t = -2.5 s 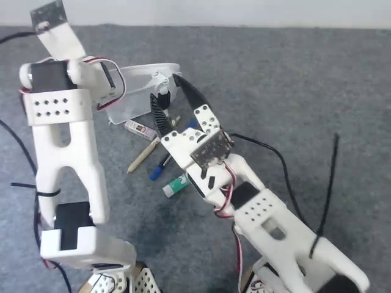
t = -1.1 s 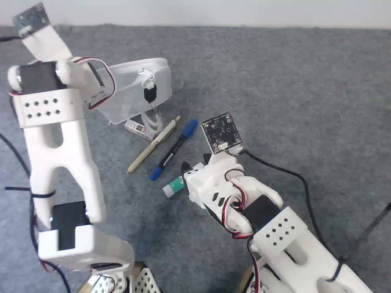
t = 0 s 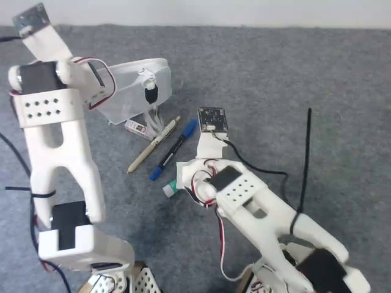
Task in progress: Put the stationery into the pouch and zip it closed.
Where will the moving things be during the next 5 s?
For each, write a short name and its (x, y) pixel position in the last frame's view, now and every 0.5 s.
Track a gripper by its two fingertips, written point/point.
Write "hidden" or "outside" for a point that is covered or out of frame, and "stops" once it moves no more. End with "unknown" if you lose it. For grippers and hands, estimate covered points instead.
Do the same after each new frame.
green and white glue stick: (184, 179) (184, 179) (185, 179) (188, 180) (194, 178) (199, 175) (200, 176) (195, 182) (191, 172) (185, 156) (178, 128)
right gripper: (183, 173)/(207, 170) (179, 173)/(203, 171) (177, 172)/(200, 172) (179, 171)/(200, 173) (188, 168)/(204, 170) (195, 163)/(207, 165) (194, 164)/(207, 165) (188, 170)/(203, 169) (183, 162)/(200, 158) (177, 146)/(196, 140) (169, 119)/(194, 113)

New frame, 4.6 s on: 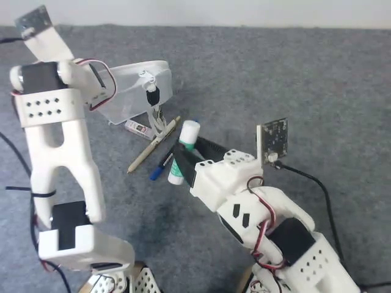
green and white glue stick: (183, 153) (177, 121) (167, 99) (139, 96) (127, 86) (123, 77) (124, 72) hidden hidden hidden hidden
right gripper: (175, 143)/(195, 137) (167, 114)/(194, 107) (155, 90)/(188, 87) (128, 91)/(154, 80) (115, 85)/(137, 73) (111, 75)/(134, 63) (113, 70)/(133, 58) (115, 78)/(136, 59) (122, 87)/(144, 67) (131, 93)/(152, 74) (151, 105)/(172, 87)

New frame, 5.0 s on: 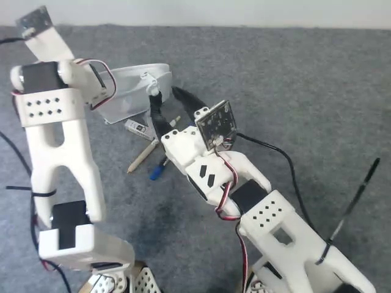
translucent zipper pouch: (128, 92) (104, 89) (87, 90) (87, 90) (87, 90) (87, 90) (87, 90) (87, 90) (87, 90) (91, 90) (104, 90)
blue marker: (174, 150) (174, 150) (174, 150) (174, 150) (174, 150) (174, 150) (174, 149) (175, 150) (182, 153) (188, 155) (191, 154)
left gripper: (97, 91)/(99, 89) (70, 94)/(73, 92) (57, 96)/(59, 94) (57, 96)/(59, 94) (57, 96)/(59, 94) (57, 96)/(59, 94) (57, 96)/(59, 94) (57, 96)/(59, 94) (57, 96)/(59, 94) (61, 96)/(64, 93) (77, 94)/(80, 92)
right gripper: (151, 105)/(172, 87) (171, 109)/(192, 100) (179, 106)/(200, 101) (180, 117)/(203, 113) (179, 123)/(202, 121) (179, 129)/(201, 127) (179, 130)/(199, 128) (180, 129)/(196, 128) (183, 129)/(194, 128) (185, 128)/(193, 127) (188, 124)/(196, 123)

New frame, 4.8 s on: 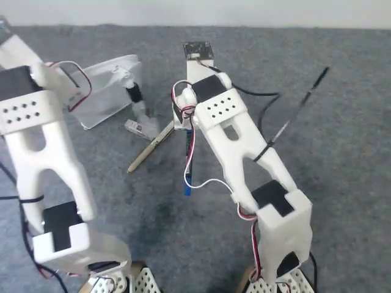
translucent zipper pouch: (102, 91) (108, 90) (113, 91) (116, 93) stops
blue marker: (189, 153) (194, 155) (198, 157) (195, 157) (178, 143) (156, 108) (137, 74) (134, 49) (132, 38) (135, 38) (128, 64)
left gripper: (74, 94)/(76, 92) (83, 94)/(85, 92) (89, 96)/(91, 94) (90, 99)/(92, 96) stops
right gripper: (186, 124)/(194, 123) (191, 123)/(199, 123) (195, 123)/(203, 122) (190, 121)/(200, 120) (171, 105)/(183, 102) (150, 69)/(164, 65) (132, 33)/(148, 29) (131, 5)/(148, 3) (130, 0)/(146, 0) (134, 3)/(149, 2) (124, 41)/(141, 36)

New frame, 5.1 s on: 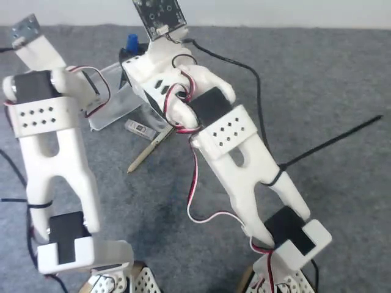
translucent zipper pouch: (116, 94) (116, 94) (116, 94) (121, 94) (117, 96) (97, 98) (78, 101) (66, 103) stops
blue marker: (126, 70) (126, 77) (115, 92) (117, 95) (110, 100) (89, 110) (67, 120) (54, 126) stops
left gripper: (92, 100)/(94, 97) (92, 100)/(94, 97) (91, 100)/(93, 97) (94, 101)/(96, 98) (88, 103)/(90, 101) (68, 108)/(70, 105) (48, 112)/(50, 110) (35, 115)/(38, 112) (35, 115)/(38, 112) (38, 114)/(41, 111) (39, 114)/(42, 111)
right gripper: (121, 50)/(139, 45) (128, 58)/(143, 56) (122, 63)/(144, 52) (122, 64)/(142, 52) (129, 71)/(149, 59) (145, 85)/(167, 78) (161, 100)/(186, 97) (169, 111)/(194, 112) (163, 117)/(188, 119) (160, 122)/(184, 125) (160, 126)/(182, 129)

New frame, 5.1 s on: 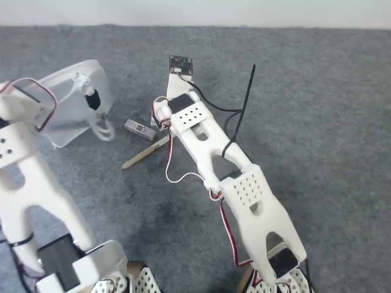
beige pen: (154, 147) (154, 147) (154, 147) (153, 147) (154, 149) (151, 150) (150, 149) (150, 150) (152, 156) (162, 165) (169, 161)
right gripper: (160, 126)/(182, 130) (160, 129)/(182, 132) (159, 132)/(181, 135) (159, 134)/(180, 136) (159, 135)/(175, 137) (158, 137)/(173, 137) (155, 137)/(172, 137) (153, 137)/(171, 136) (154, 142)/(172, 141) (161, 144)/(169, 143) (164, 140)/(171, 139)

